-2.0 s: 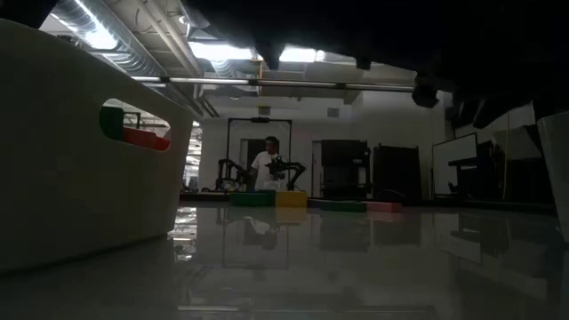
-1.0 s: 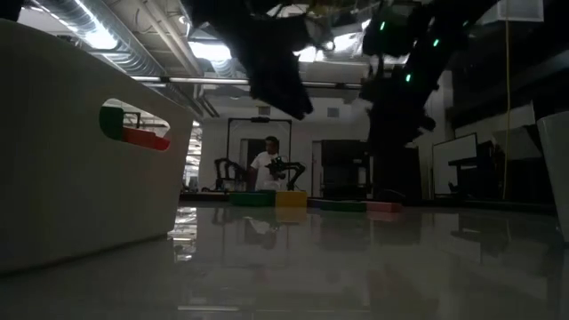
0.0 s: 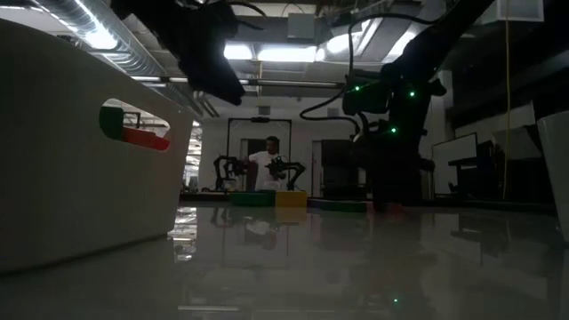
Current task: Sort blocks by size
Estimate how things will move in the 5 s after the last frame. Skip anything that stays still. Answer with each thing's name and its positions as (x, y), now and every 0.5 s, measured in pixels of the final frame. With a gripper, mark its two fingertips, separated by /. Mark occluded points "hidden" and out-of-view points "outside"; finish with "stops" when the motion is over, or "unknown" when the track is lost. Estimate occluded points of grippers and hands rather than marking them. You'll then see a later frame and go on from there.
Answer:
pink flat block: (383, 207) (359, 188) (269, 70) hidden hidden hidden (130, 115) stops
green flat block: (343, 206) (330, 206) (322, 206) stops
robot's left gripper: (241, 103)/(243, 95) (208, 100)/(208, 88) (197, 120)/(196, 109) (202, 114)/(201, 102) (202, 114)/(201, 102) (202, 114)/(202, 102) (226, 124)/(228, 121) (247, 156)/(248, 157) (256, 183)/(255, 187) (246, 197)/(245, 202) (241, 204)/(240, 207)
robot's right gripper: (379, 208)/(390, 207) (360, 185)/(367, 189) (267, 57)/(269, 72) (183, 3)/(186, 28) (83, 26)/(96, 64) outside/(106, 63) (237, 9)/(228, 50) (321, 101)/(319, 116) (370, 126)/(365, 137) (386, 131)/(378, 141) (386, 131)/(378, 141)

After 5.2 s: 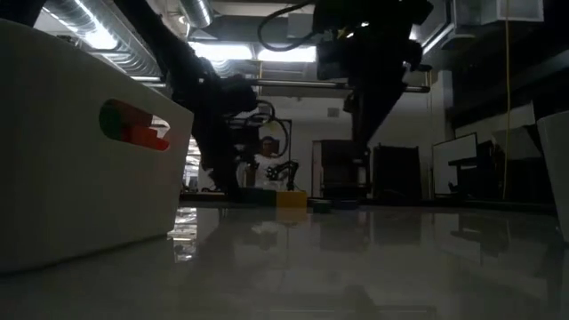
green flat block: (322, 206) (322, 206) (322, 206) (322, 206) (322, 206) (322, 206) (322, 207) (323, 207) (329, 208) (315, 200) (242, 168)
robot's left gripper: (239, 200)/(239, 202) (188, 125)/(185, 119) outside outside outside outside outside outside outside outside (61, 113)/(15, 91)
robot's right gripper: (364, 135)/(359, 143) (333, 152)/(341, 156) (321, 151)/(334, 154) (319, 149)/(336, 153) (316, 171)/(336, 175) (306, 190)/(327, 195) (305, 187)/(326, 192) (316, 189)/(338, 193) (313, 200)/(335, 203) (315, 205)/(326, 205) (208, 130)/(216, 142)

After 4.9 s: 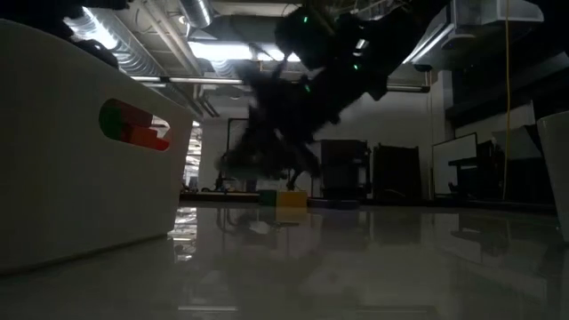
robot's left gripper: (53, 113)/(4, 90) (125, 93)/(108, 84) (171, 80)/(169, 74) (173, 78)/(172, 70) (173, 78)/(172, 70) (208, 69)/(214, 63) (247, 123)/(259, 121) (266, 166)/(268, 171) (270, 178)/(272, 185) (267, 195)/(269, 200) (268, 197)/(269, 199)
robot's right gripper: (229, 160)/(240, 170) (161, 13)/(166, 39) (139, 2)/(151, 28) (90, 26)/(108, 54) (74, 30)/(100, 71) (235, 60)/(239, 76) (359, 53)/(357, 55) (424, 99)/(414, 96) (446, 154)/(432, 149) stops

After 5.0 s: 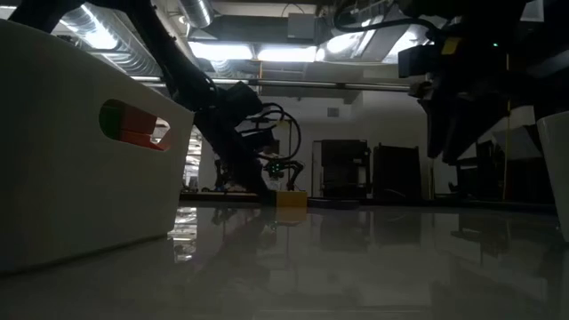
thick green block: (268, 197) (319, 106) hidden hidden hidden hidden hidden hidden hidden hidden hidden
robot's left gripper: (268, 197)/(269, 199) (300, 125)/(302, 121) outside outside outside (440, 104)/(461, 92) (346, 155)/(363, 154) (342, 194)/(359, 195) (342, 195)/(358, 197) (342, 204)/(358, 206) (339, 211)/(346, 212)
robot's right gripper: (448, 156)/(434, 151) (459, 158)/(444, 151) (454, 142)/(441, 134) (430, 96)/(421, 89) (436, 93)/(426, 87) (445, 75)/(436, 70) (448, 45)/(441, 44) (463, 38)/(457, 40) (474, 73)/(465, 75) stops

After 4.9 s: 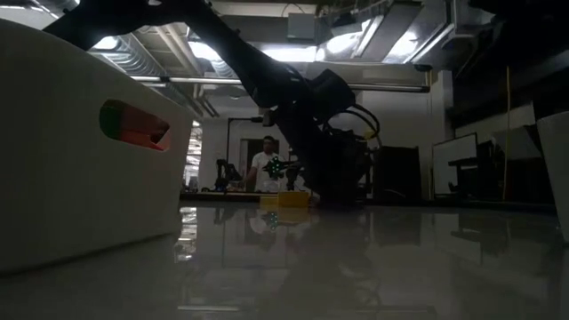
blue flat block: (341, 205) (343, 185) (271, 100) hidden hidden hidden hidden hidden hidden hidden hidden
robot's left gripper: (339, 210)/(348, 212) (342, 199)/(350, 200) (286, 105)/(288, 97) (116, 14)/outside outside outside outside outside (13, 37)/outside (22, 38)/outside (23, 38)/outside
robot's right gripper: (470, 73)/(461, 77) (477, 71)/(465, 76) (437, 53)/(429, 61) (361, 85)/(363, 89) (333, 128)/(339, 131) (328, 138)/(339, 142) (309, 162)/(323, 165) (307, 185)/(321, 188) (315, 192)/(330, 194) (311, 187)/(326, 191) (310, 207)/(325, 209)

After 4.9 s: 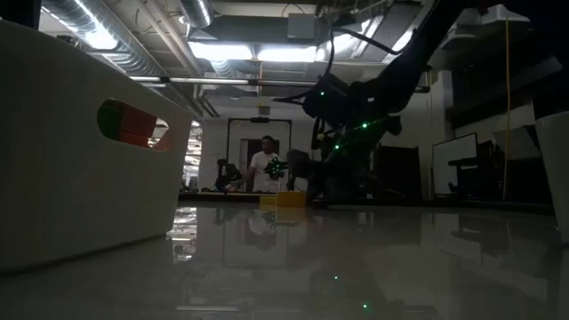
dark blue flat block: (317, 203) (316, 203) (290, 178) (215, 113) (137, 55) (105, 47) (124, 82) (158, 138) stops
thick yellow block: (291, 199) (285, 199) (276, 199) stops
robot's left gripper: (23, 38)/outside (35, 43)/outside (81, 22)/(65, 13) (94, 42)/(91, 38) (88, 82)/(90, 81) (98, 82)/(96, 76) (112, 74)/(108, 65) (143, 82)/(145, 77) (207, 95)/(222, 89) (265, 125)/(272, 127) (272, 163)/(274, 166)
robot's right gripper: (309, 203)/(325, 206) (317, 213)/(326, 214) (288, 183)/(297, 186) (211, 94)/(220, 104) (143, 47)/(157, 68) (129, 49)/(146, 72) (129, 54)/(146, 76) (124, 47)/(153, 85) (256, 98)/(264, 110) (356, 105)/(354, 102) (399, 131)/(392, 124)

